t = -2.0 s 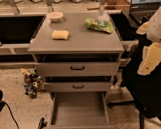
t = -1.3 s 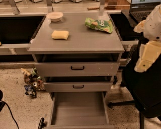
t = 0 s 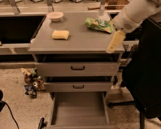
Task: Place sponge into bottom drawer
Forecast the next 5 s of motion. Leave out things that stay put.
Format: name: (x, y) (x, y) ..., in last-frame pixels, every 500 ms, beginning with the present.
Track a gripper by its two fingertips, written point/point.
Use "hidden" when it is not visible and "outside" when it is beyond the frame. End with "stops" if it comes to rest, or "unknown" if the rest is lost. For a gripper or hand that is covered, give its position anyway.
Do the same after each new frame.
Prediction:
robot gripper: (108, 52)/(110, 22) (99, 47)/(103, 20) (90, 42)/(96, 18) (81, 38)/(89, 17) (74, 38)/(83, 18) (68, 37)/(77, 19) (64, 36)/(72, 19) (64, 37)/(72, 20) (61, 40)/(71, 23) (59, 41)/(70, 26) (58, 42)/(68, 28)

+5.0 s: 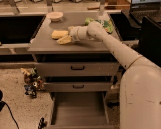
yellow sponge: (60, 35) (59, 34) (59, 30) (56, 27) (56, 27) (53, 29) (51, 33) (50, 40) (50, 47) (52, 59) (57, 75)
robot gripper: (58, 42)/(68, 28) (59, 37)/(64, 30) (59, 34)/(63, 27) (57, 31)/(61, 23) (57, 31)/(60, 23) (54, 33)/(57, 24) (53, 37)/(56, 27) (53, 44)/(55, 34) (52, 51)/(55, 41) (54, 63)/(57, 53) (59, 80)/(62, 69)

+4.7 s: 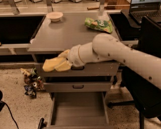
yellow sponge: (53, 64) (59, 81) (65, 90) (72, 94) (78, 99) (81, 102) (81, 103) (81, 104) (81, 105) (81, 106) (80, 107)
robot gripper: (55, 68)/(58, 57) (61, 85)/(64, 75) (67, 94)/(70, 84) (73, 98)/(76, 89) (78, 102)/(82, 94) (82, 105)/(85, 97) (82, 106)/(85, 98) (81, 107)/(84, 99) (82, 108)/(84, 100) (81, 109)/(84, 102) (80, 110)/(82, 103)

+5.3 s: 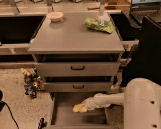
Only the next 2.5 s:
yellow sponge: (78, 108) (77, 109) (76, 111) (76, 111) (77, 111) (77, 111)
robot gripper: (79, 111)/(81, 104) (78, 112)/(80, 106) (77, 113)/(79, 107) (77, 114)/(78, 108) (77, 113)/(79, 108) (78, 113)/(80, 107)

